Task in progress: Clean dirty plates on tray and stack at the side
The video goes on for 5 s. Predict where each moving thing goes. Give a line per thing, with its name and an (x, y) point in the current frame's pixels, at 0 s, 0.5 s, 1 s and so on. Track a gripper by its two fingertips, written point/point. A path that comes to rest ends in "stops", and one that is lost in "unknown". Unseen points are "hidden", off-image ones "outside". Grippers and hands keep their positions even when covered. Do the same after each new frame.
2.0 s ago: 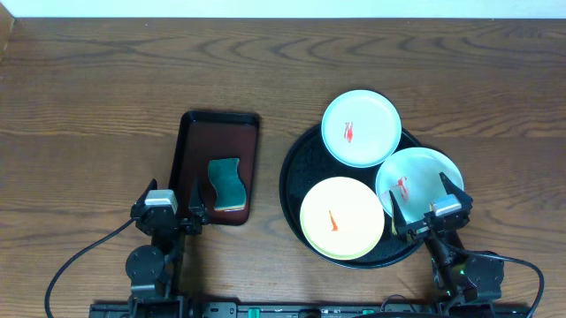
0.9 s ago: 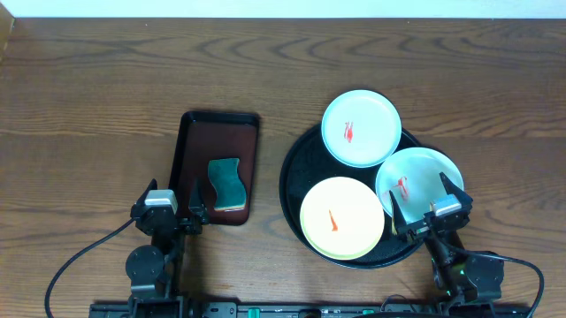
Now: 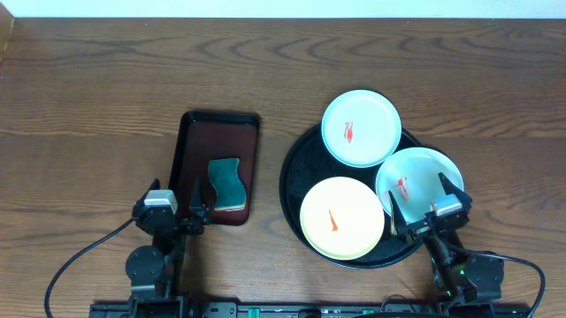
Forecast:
green and yellow sponge: (227, 184) (227, 184) (227, 184) (227, 184) (227, 184) (226, 185) (222, 187) (219, 187) stops
dark rectangular water tray: (214, 168) (214, 168) (214, 168) (214, 168) (214, 168) (212, 169) (209, 171) stops
robot's left gripper: (159, 178)/(197, 178) (171, 167)/(209, 175) (168, 143)/(205, 141) (191, 176)/(218, 170) (209, 177)/(229, 173) (230, 181)/(232, 181) (211, 167)/(233, 163) (212, 199)/(232, 195) (212, 189)/(231, 186) (205, 161)/(229, 158) (213, 172)/(216, 171)
robot's right gripper: (391, 191)/(438, 176) (385, 199)/(432, 171) (391, 159)/(436, 136) (379, 147)/(418, 135) (379, 149)/(418, 139) stops

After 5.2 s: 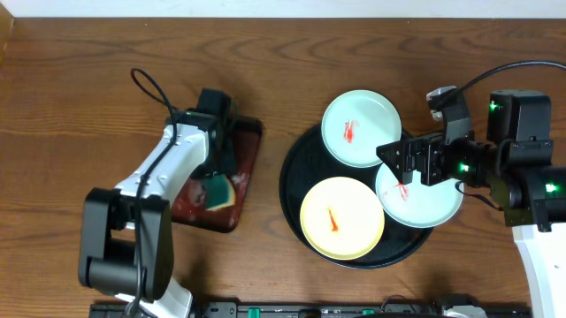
green and yellow sponge: (217, 186) (220, 186) (221, 183) (214, 175) (210, 175) (232, 178) (271, 182) (317, 195) (330, 204) (321, 198) (307, 188)
round black tray: (356, 193) (356, 193) (356, 193) (356, 193) (356, 192) (353, 183) (352, 178) stops
yellow plate: (342, 218) (342, 218) (342, 218) (342, 218) (341, 216) (336, 208) (333, 201) (333, 200) (333, 199) stops
light blue plate with red stain: (361, 128) (361, 128) (361, 128) (361, 128) (361, 127) (359, 120) (361, 116) (363, 116) (365, 116) (370, 117) (376, 118)
light blue plate with red stain: (419, 187) (419, 187) (419, 187) (419, 187) (419, 186) (416, 179) (416, 176) (417, 177) (417, 178) (417, 182) (418, 187)
robot's left gripper: (208, 163)/(227, 159) (208, 176)/(232, 170) (223, 180)/(225, 180) (214, 145)/(216, 144) (207, 161)/(209, 161) (231, 163)/(234, 163) (270, 165)/(273, 165) (332, 186)/(334, 186) (339, 197)/(341, 197) (311, 194)/(313, 194) (305, 176)/(308, 176)
robot's right gripper: (380, 150)/(417, 140) (381, 152)/(419, 143) (387, 164)/(422, 160) (382, 204)/(395, 205) (375, 219)/(385, 218) (374, 208)/(374, 208) (372, 202)/(372, 202) (372, 202)/(372, 202) (373, 202)/(373, 202) (370, 205)/(370, 205) (369, 206)/(369, 206)

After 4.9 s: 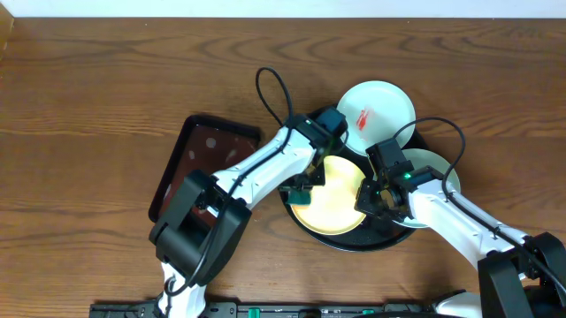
green and yellow sponge: (302, 186) (327, 194) (343, 200) (335, 202) (311, 193) (279, 173) (222, 166) (195, 172) (196, 178) (199, 183) (203, 189)
yellow plate: (329, 195) (335, 197) (339, 198) (337, 196) (335, 194) (336, 195) (340, 180) (345, 166) (343, 161) stops
robot's left gripper: (300, 180)/(302, 180) (331, 181)/(333, 180) (352, 196)/(354, 195) (340, 197)/(342, 197) (304, 186)/(306, 186) (283, 158)/(285, 158) (200, 139)/(203, 139) (193, 163)/(195, 162) (195, 166)/(197, 165) (196, 164)/(198, 163) (201, 180)/(203, 179)
robot's right gripper: (369, 206)/(369, 206) (376, 204)/(376, 204) (378, 204)/(378, 204) (377, 204)/(377, 204) (372, 206)/(372, 206) (374, 205)/(374, 205) (378, 187)/(378, 187) (386, 149)/(386, 149) (374, 149)/(374, 149) (364, 153)/(364, 153) (365, 153)/(365, 153)

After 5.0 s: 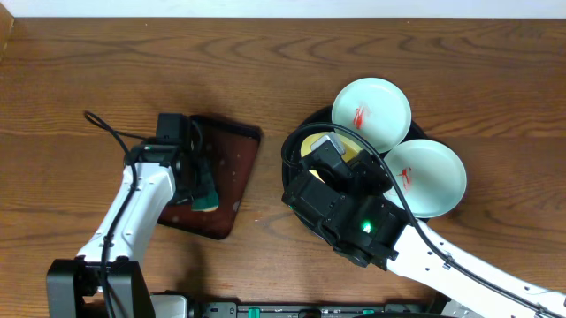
yellow plate: (339, 161) (340, 162) (345, 168) (346, 166) (345, 165) (341, 170) (334, 184) (334, 183) (392, 172) (470, 156) (522, 154)
robot's right gripper: (365, 153)/(365, 153) (365, 153)/(365, 153) (366, 150)/(366, 150) (358, 150)/(358, 150) (358, 149)/(358, 149) (354, 152)/(354, 152) (351, 162)/(351, 162) (352, 162)/(352, 162) (359, 161)/(359, 161) (493, 146)/(493, 146) outside

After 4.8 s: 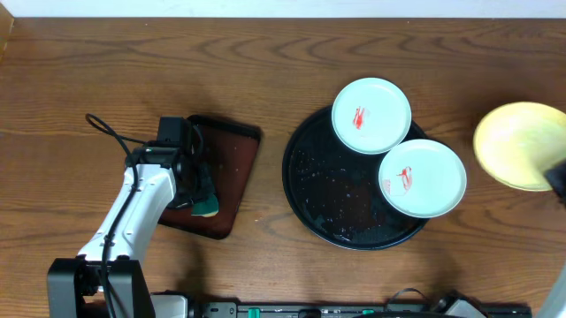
green and yellow sponge: (203, 194) (203, 194) (203, 194) (203, 193) (203, 193) (203, 193) (203, 193) (203, 193) (203, 190) (205, 186) (208, 184)
yellow plate: (523, 146) (522, 171) (513, 172) (508, 172) stops
light blue plate with red stain: (423, 178) (423, 178) (423, 178) (423, 178) (423, 178) (424, 177) (424, 170) (366, 187) (355, 196) (348, 201) (348, 201)
robot's left gripper: (201, 184)/(203, 183) (201, 184)/(203, 183) (201, 184)/(203, 183) (201, 182)/(203, 181) (201, 182)/(203, 181) (201, 182)/(203, 181) (201, 183)/(203, 182) (201, 183)/(203, 182) (201, 183)/(203, 182) (206, 166)/(208, 165) (209, 177)/(220, 173)
robot's right gripper: outside (554, 203)/(554, 203) (521, 167)/(537, 186) (467, 167)/(489, 177) (462, 178)/(478, 183) (461, 190)/(463, 190) (466, 181)/(466, 181) (407, 192)/(407, 192) (386, 206)/(394, 207) (388, 181)/(395, 182) (389, 184)/(396, 184)

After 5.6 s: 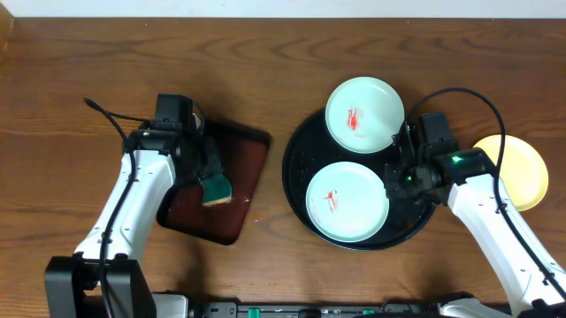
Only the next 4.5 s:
robot's left gripper: (204, 161)/(222, 153) (204, 160)/(217, 155) (210, 162)/(214, 160) (197, 170)/(217, 162) (218, 184)/(220, 183) (206, 176)/(224, 168) (199, 177)/(212, 172) (207, 172)/(214, 169) (210, 175)/(212, 175) (200, 173)/(217, 166)

